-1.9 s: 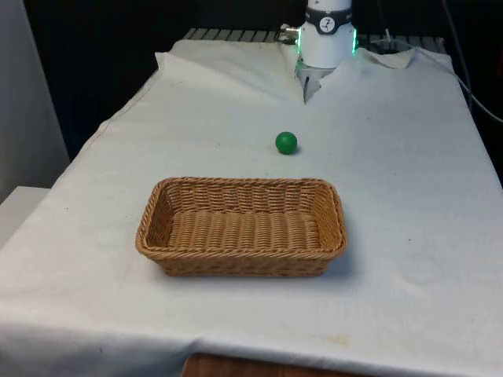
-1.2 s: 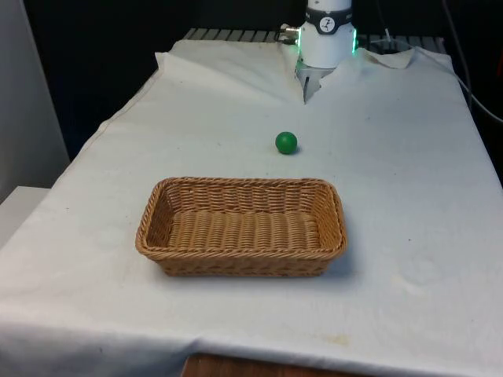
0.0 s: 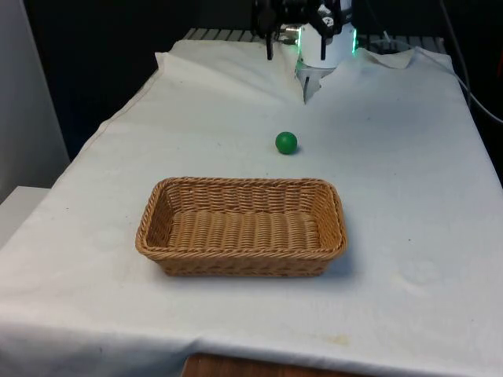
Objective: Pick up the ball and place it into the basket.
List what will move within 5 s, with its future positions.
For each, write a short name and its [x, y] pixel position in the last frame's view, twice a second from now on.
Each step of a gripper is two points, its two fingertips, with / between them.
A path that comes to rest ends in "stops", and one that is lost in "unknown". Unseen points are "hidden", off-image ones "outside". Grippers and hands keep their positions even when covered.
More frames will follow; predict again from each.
green ball: [286, 143] [286, 143] [286, 143] [286, 143] [286, 143] [286, 143] [286, 143] [281, 143] [282, 137] [282, 121] [275, 121]
black robot gripper: [270, 59]/[323, 59] [265, 85]/[315, 86] [266, 101]/[315, 103] [270, 115]/[317, 119] [271, 125]/[318, 128] [264, 130]/[310, 134] [261, 138]/[307, 143] [268, 147]/[294, 150] [268, 141]/[295, 145] [268, 127]/[296, 130] [260, 128]/[289, 130]

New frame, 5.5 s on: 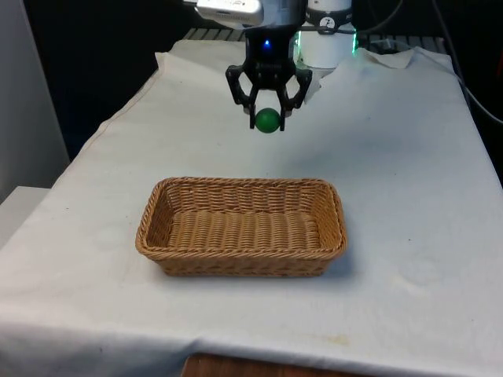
green ball: [267, 120] [259, 133] [258, 152] [264, 180] [268, 205] [272, 213] [273, 210] stops
black robot gripper: [252, 128]/[282, 130] [243, 141]/[275, 143] [241, 159]/[274, 162] [247, 188]/[280, 191] [246, 207]/[287, 210] [239, 206]/[296, 210] [240, 189]/[302, 192] [248, 156]/[311, 158] [258, 144]/[319, 144] [268, 137]/[327, 135] [278, 129]/[336, 126]

